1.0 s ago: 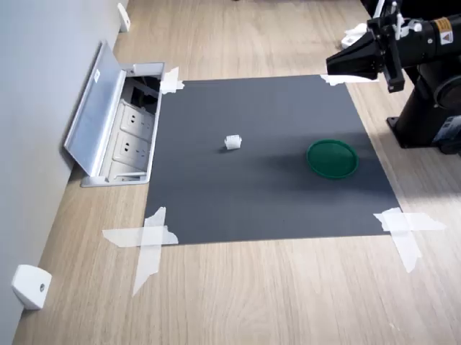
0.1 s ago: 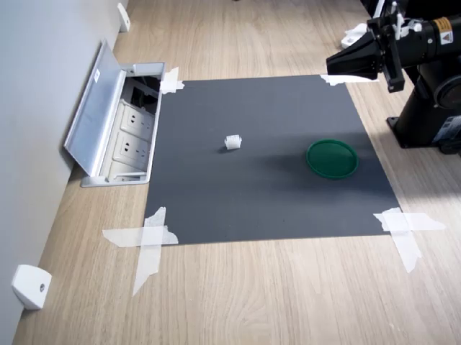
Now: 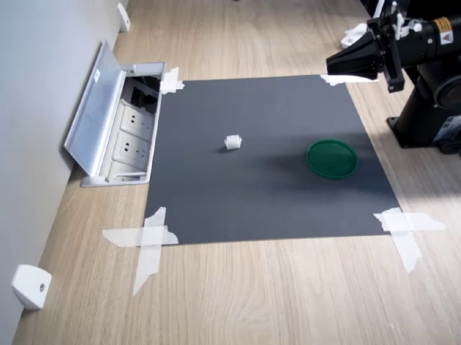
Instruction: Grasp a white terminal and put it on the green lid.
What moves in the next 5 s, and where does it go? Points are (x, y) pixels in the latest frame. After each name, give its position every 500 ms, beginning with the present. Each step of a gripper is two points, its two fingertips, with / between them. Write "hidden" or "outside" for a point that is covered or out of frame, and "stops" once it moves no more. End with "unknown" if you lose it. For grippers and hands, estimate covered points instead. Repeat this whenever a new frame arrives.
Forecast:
white terminal: (233, 142) (233, 142) (233, 142) (233, 142) (233, 142) (233, 142) (233, 142) (233, 142) (236, 140) (245, 133) (304, 130)
black robot gripper: (328, 70)/(326, 63) (328, 70)/(326, 63) (327, 70)/(326, 63) (313, 74)/(309, 69) (280, 89)/(276, 84) (252, 117)/(240, 100) (245, 141)/(232, 119) (242, 154)/(229, 133) (242, 153)/(232, 136) (247, 141)/(242, 133) (307, 137)/(300, 131)

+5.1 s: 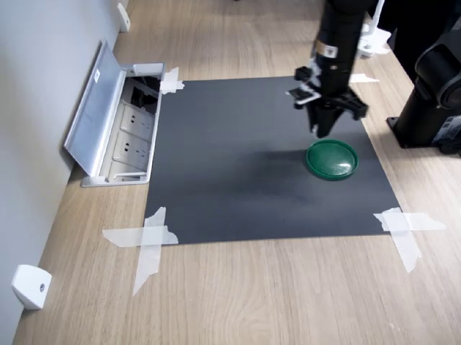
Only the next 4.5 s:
white terminal: (318, 129) (336, 134) (341, 137) (328, 142) (329, 148) stops
black robot gripper: (322, 137)/(314, 131) (340, 141)/(331, 135) (346, 144)/(336, 140) (333, 149)/(323, 143) (339, 153)/(321, 144) (333, 127)/(317, 117) (322, 75)/(317, 69) (326, 47)/(322, 38) (335, 59)/(332, 50) (339, 70)/(336, 62)

